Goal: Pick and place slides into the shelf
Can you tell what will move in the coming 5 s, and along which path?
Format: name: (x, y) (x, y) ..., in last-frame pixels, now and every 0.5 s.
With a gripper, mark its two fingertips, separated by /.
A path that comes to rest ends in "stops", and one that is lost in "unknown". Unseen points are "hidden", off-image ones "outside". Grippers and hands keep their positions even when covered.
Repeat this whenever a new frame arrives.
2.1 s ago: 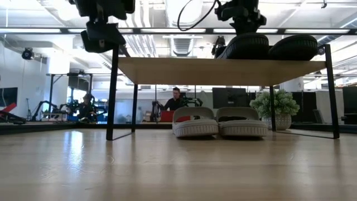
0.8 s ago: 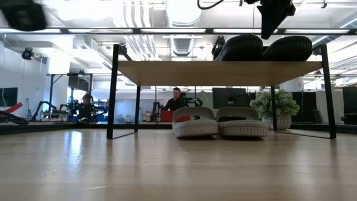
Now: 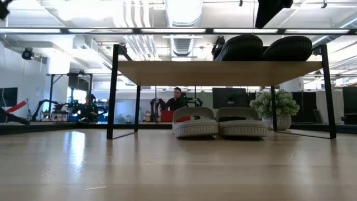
robot's right gripper: (257, 29)/(258, 29) (257, 27)/(258, 27) (254, 28)/(255, 29) (252, 29)/(253, 30) (251, 29)/(252, 30) (251, 29)/(252, 30) (251, 30)/(252, 31) (251, 31)/(252, 31) (251, 33)/(253, 34) (251, 34)/(253, 34) (247, 33)/(249, 33)

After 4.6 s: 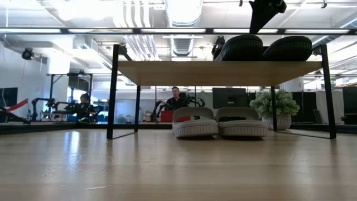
dark slide sandal: hidden hidden hidden hidden hidden hidden hidden (22, 39) (103, 14) (148, 22) (153, 39)
robot's left gripper: outside outside outside outside outside outside outside (23, 15)/(23, 15) (115, 15)/(115, 15) (157, 21)/(157, 21) (161, 42)/(161, 42)
robot's right gripper: (251, 34)/(253, 34) (247, 33)/(249, 33) (248, 33)/(249, 33) (248, 33)/(249, 33) (247, 33)/(249, 33) (247, 33)/(249, 33) (247, 33)/(249, 33) (247, 33)/(249, 33) (247, 32)/(249, 32) (249, 31)/(251, 31) (254, 27)/(256, 27)

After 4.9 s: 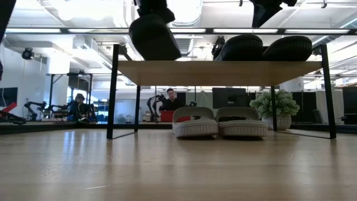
black slide with ribbed sole: (239, 50) (239, 50) (239, 50) (239, 50) (239, 50) (239, 50) (234, 49) (232, 48) (237, 49) (237, 49) (244, 49)
dark slide sandal: (154, 39) (151, 41) (148, 44) (146, 47) (151, 50) (154, 51) (152, 51) (151, 50) (151, 50) (151, 50) (158, 50)
robot's left gripper: (163, 40)/(163, 40) (160, 47)/(160, 47) (160, 54)/(160, 54) (159, 55)/(159, 55) (158, 52)/(160, 56) (154, 37)/(157, 38) (116, 14)/(120, 11) (100, 32)/(106, 28) (104, 32)/(109, 29) stops
robot's right gripper: (253, 28)/(255, 28) (256, 27)/(258, 27) (256, 27)/(258, 27) (256, 27)/(258, 27) (256, 27)/(258, 27) (256, 30)/(258, 30) (222, 47)/(223, 49) (211, 45)/(212, 47) (213, 38)/(214, 40) (206, 55)/(207, 57) (196, 42)/(198, 44)

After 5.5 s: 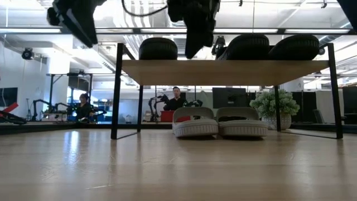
dark slide sandal: (158, 50) (151, 50) stops
dark slide sandal: hidden hidden hidden hidden hidden hidden hidden hidden (8, 56) (109, 11) (174, 5)
robot's left gripper: (95, 44)/(99, 41) (92, 50)/(97, 47) (88, 50)/(90, 46) (9, 27)/outside outside outside outside outside outside (106, 1)/(106, 1) outside
robot's right gripper: (187, 54)/(188, 56) (173, 58)/(175, 60) (185, 51)/(185, 54) (195, 21)/(196, 23) (196, 22)/(197, 24) (197, 23)/(198, 25) (197, 23)/(198, 25) (200, 25)/(201, 26) (203, 16)/(204, 17) (213, 5)/(214, 6) outside

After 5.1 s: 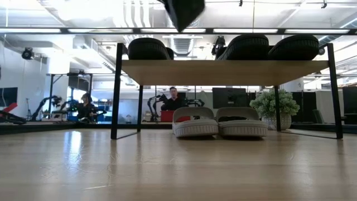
dark slide sandal: (185, 6) (194, 41) (192, 42) (193, 42) (192, 45) (192, 47) (191, 50) stops
robot's left gripper: (173, 4)/(173, 4) (193, 37)/(193, 37) (185, 46)/(185, 46) (185, 51)/(185, 51) (184, 49)/(187, 52) (183, 38)/(187, 41) (185, 45)/(189, 47) (184, 41)/(188, 42) (150, 28)/(152, 28) (114, 36)/(116, 34) (103, 42)/(105, 39)
robot's right gripper: outside outside (252, 1)/(255, 2) (253, 11)/(255, 11) (252, 11)/(255, 12) (253, 11)/(255, 12) (253, 11)/(255, 11) (253, 11)/(255, 12) (233, 19)/(235, 20) (204, 34)/(206, 37) (195, 37)/(195, 41)

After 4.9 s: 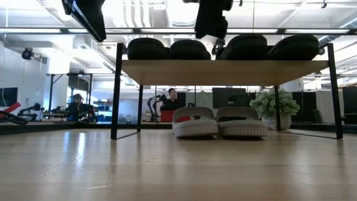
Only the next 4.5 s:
robot's left gripper: (104, 40)/(107, 38) (96, 37)/(98, 35) (97, 38)/(99, 37) (101, 23)/(102, 20) outside outside outside outside (76, 4)/outside (83, 41)/(80, 34)
robot's right gripper: (198, 31)/(199, 35) (194, 51)/(195, 54) (196, 44)/(197, 47) outside outside outside outside outside outside (307, 1)/(301, 7)

